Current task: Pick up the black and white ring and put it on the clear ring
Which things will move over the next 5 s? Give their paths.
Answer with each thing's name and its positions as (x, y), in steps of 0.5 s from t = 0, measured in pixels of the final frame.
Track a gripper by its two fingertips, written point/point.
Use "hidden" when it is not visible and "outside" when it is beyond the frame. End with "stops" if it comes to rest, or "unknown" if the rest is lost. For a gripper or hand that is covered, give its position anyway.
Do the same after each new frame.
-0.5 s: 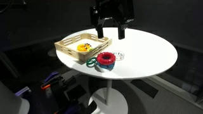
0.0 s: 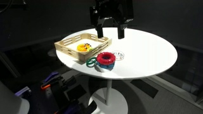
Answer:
black and white ring: (88, 47) (88, 47) (88, 47) (88, 47) (88, 47) (88, 47) (88, 47) (89, 46) (95, 38) (109, 32) (121, 35)
gripper: (121, 39)/(102, 39) (116, 30)/(99, 31) (106, 25)/(93, 25) (98, 32)/(87, 30) (94, 39)/(84, 37) (93, 45)/(83, 42) (90, 47)/(84, 45) (88, 45)/(87, 45) (95, 38)/(94, 37) (107, 31)/(106, 30) (120, 34)/(119, 33)

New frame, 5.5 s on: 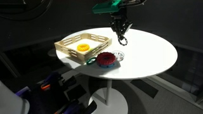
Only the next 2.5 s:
black and white ring: (123, 41) (119, 53) stops
gripper: (122, 40)/(120, 40) (121, 46)/(117, 45) (124, 44)/(113, 41) (120, 37)/(108, 33) (118, 21)/(104, 19) outside

